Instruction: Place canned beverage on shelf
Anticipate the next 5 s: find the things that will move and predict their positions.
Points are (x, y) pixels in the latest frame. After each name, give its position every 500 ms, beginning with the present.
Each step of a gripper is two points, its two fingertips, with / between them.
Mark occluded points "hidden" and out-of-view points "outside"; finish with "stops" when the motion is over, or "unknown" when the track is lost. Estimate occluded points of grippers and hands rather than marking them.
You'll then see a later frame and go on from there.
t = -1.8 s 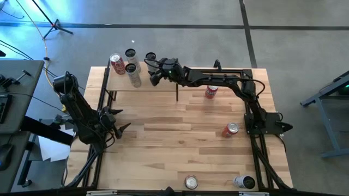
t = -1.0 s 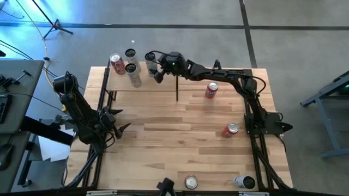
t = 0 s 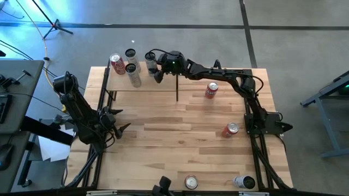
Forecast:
robot's right gripper: (149, 69)/(153, 63) (150, 67)/(156, 62) (151, 68)/(158, 63) (149, 69)/(158, 63) (147, 72)/(158, 63) (149, 73)/(159, 64) (152, 77)/(161, 68) (157, 74)/(167, 65) (160, 72)/(170, 64) (162, 68)/(172, 62) (161, 65)/(168, 60)

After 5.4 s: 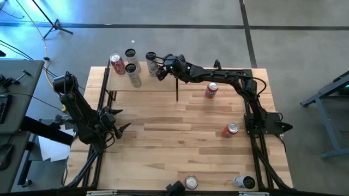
robot's right gripper: (159, 66)/(166, 61) (157, 67)/(163, 62) (159, 72)/(166, 67) (155, 82)/(161, 76) (152, 79)/(159, 73) (151, 77)/(157, 71) (151, 74)/(158, 69) (151, 71)/(158, 66) (152, 70)/(158, 65) (157, 78)/(164, 72) (198, 86)/(207, 82)

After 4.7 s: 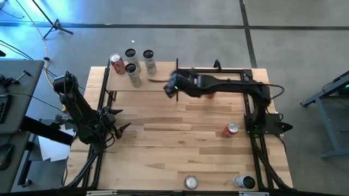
red soda can: (211, 90) (211, 90) (211, 90) (211, 90) (211, 90) (209, 90) (206, 94) (199, 104) (189, 114) (178, 115) (175, 115)
robot's right gripper: (172, 82)/(180, 76) (205, 88)/(214, 85) (215, 86)/(224, 85) (209, 84)/(219, 82) (208, 87)/(217, 86) (206, 87)/(215, 85) (203, 90)/(212, 88) (196, 103)/(205, 101) (187, 115)/(196, 113) (171, 115)/(180, 111) (168, 112)/(178, 107)

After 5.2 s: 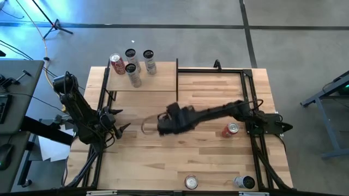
red soda can: hidden (174, 115) (173, 113) (170, 110) (168, 107) stops
robot's right gripper: (169, 116)/(179, 111) (169, 122)/(179, 119) (168, 116)/(178, 113) (167, 113)/(174, 110) (167, 117)/(172, 115) (164, 119)/(175, 115) (164, 114)/(176, 110) (163, 110)/(175, 107) (164, 106)/(176, 103) stops

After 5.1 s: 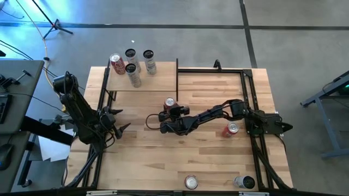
red soda can: (170, 106) (166, 109) (162, 104) (159, 93) (156, 83) (155, 77) (156, 76) (158, 77) stops
robot's right gripper: (164, 105)/(173, 103) (162, 109)/(171, 106) (157, 106)/(167, 102) (155, 96)/(165, 92) (152, 84)/(162, 80) (151, 79)/(160, 75) (152, 78)/(162, 74) (153, 78)/(164, 75) (152, 81)/(164, 77) (158, 98)/(172, 93) (185, 109)/(200, 106)

